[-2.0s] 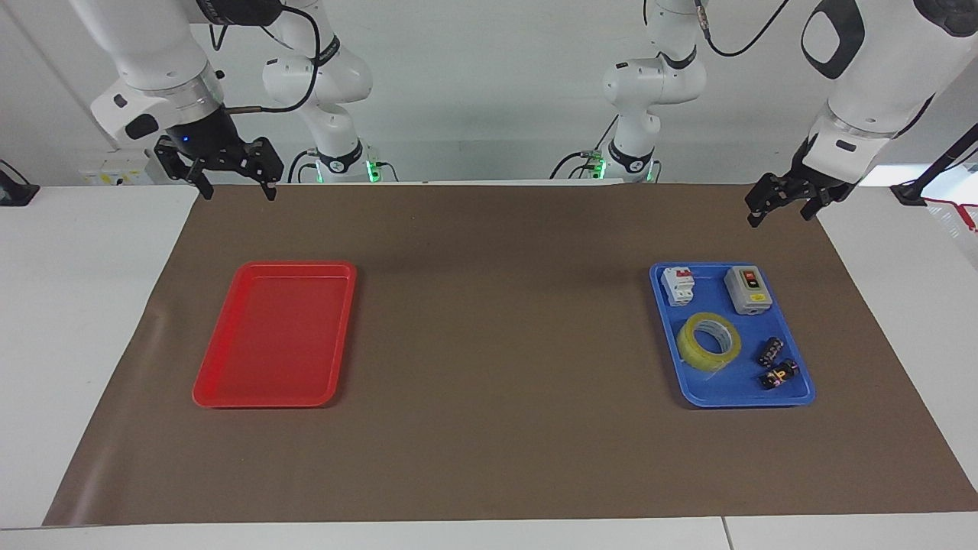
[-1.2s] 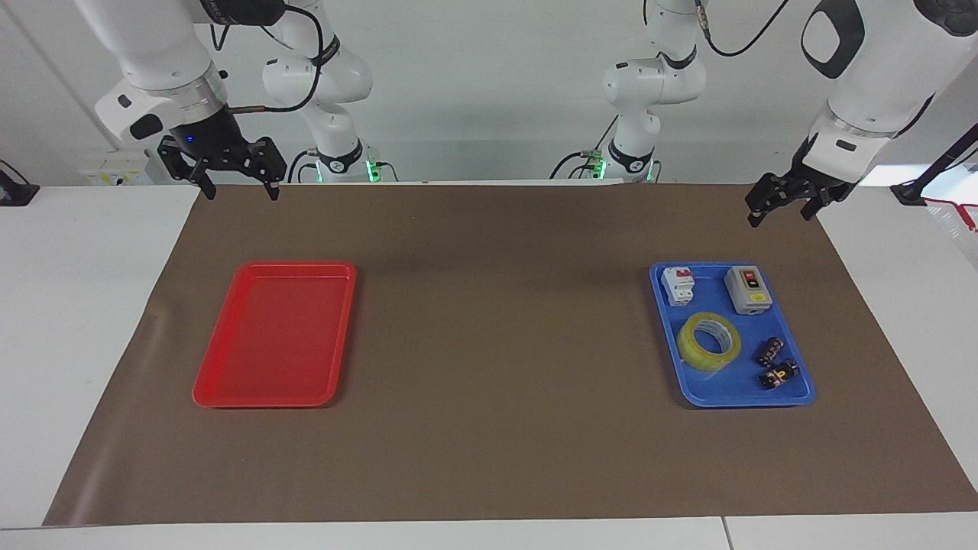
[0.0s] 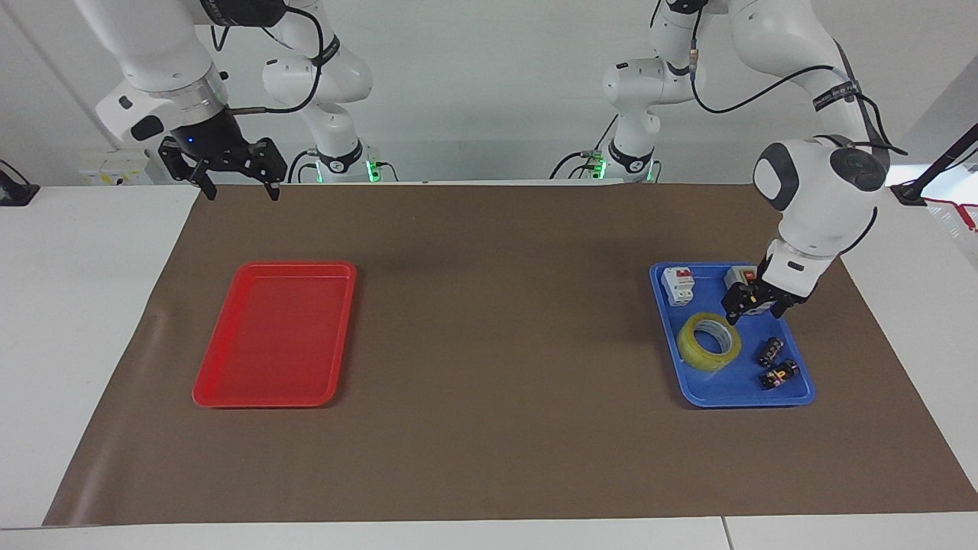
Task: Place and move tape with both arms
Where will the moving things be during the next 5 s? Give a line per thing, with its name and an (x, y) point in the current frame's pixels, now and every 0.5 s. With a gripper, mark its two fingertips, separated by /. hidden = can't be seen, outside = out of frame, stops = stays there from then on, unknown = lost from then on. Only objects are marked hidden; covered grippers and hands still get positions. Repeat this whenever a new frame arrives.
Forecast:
yellow tape roll: (709, 341) (709, 341) (709, 341) (711, 339) (698, 329) (624, 316) (521, 316) (474, 317) stops
robot's left gripper: (736, 322)/(777, 315) (722, 340)/(756, 334) (728, 339)/(737, 338) (729, 339)/(738, 337) (746, 320)/(755, 319) (648, 313)/(658, 311) (538, 312)/(547, 309) (491, 313)/(499, 311) (482, 308)/(490, 306) (497, 311)/(515, 306) (574, 304)/(619, 292)
robot's right gripper: (214, 195)/(272, 196) (214, 195)/(272, 196) (214, 195)/(273, 196) (214, 195)/(273, 196) (214, 195)/(273, 196) (214, 195)/(273, 196) (214, 195)/(273, 196) (214, 195)/(273, 196) (214, 195)/(273, 196) (215, 196)/(274, 197) (246, 206)/(304, 203)

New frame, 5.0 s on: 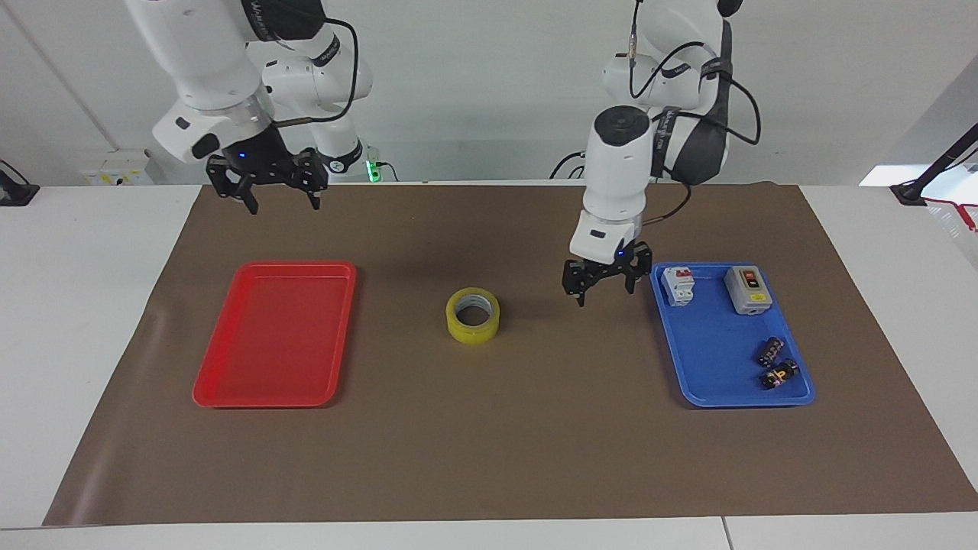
yellow tape roll: (472, 315) (472, 315) (472, 315) (472, 315) (472, 315) (469, 316) (437, 318) (303, 324) (272, 325) (280, 319) (281, 319)
robot's left gripper: (582, 303)/(627, 291) (678, 273)/(726, 265) (755, 234)/(804, 227) (765, 218)/(814, 212) stops
robot's right gripper: (254, 209)/(312, 205) (392, 270)/(442, 264) (426, 304)/(470, 296) (437, 323)/(477, 314) (434, 329)/(473, 320) (445, 330)/(457, 327) (410, 328)/(420, 327) (272, 336)/(283, 334) (246, 339)/(256, 337) (255, 331)/(265, 329) (255, 334)/(265, 332)

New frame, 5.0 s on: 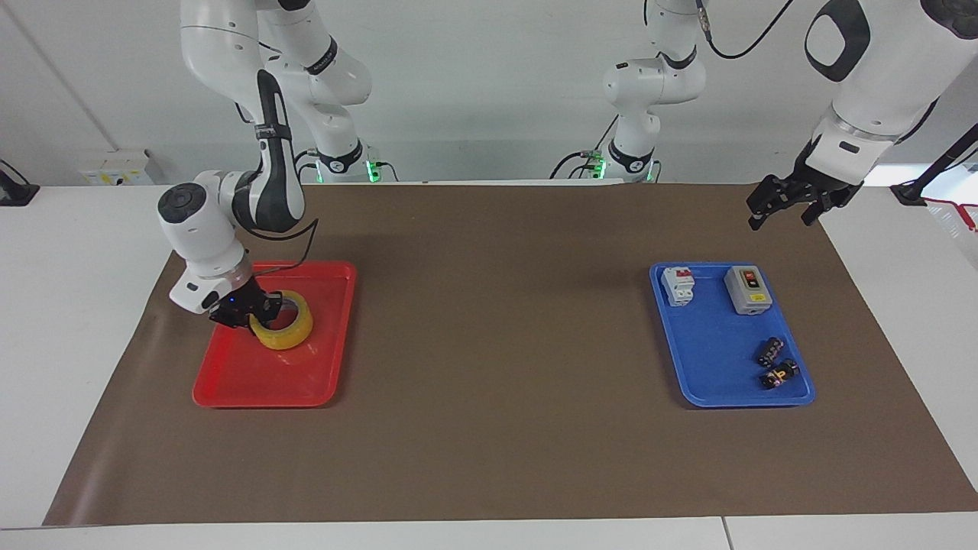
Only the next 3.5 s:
robot's right gripper: (255, 333)/(265, 331) (256, 333)/(269, 330) (220, 330)/(269, 323) (242, 292)/(295, 295) (204, 198)/(261, 205) (205, 196)/(261, 202) (202, 187)/(259, 193) (199, 180)/(257, 186)

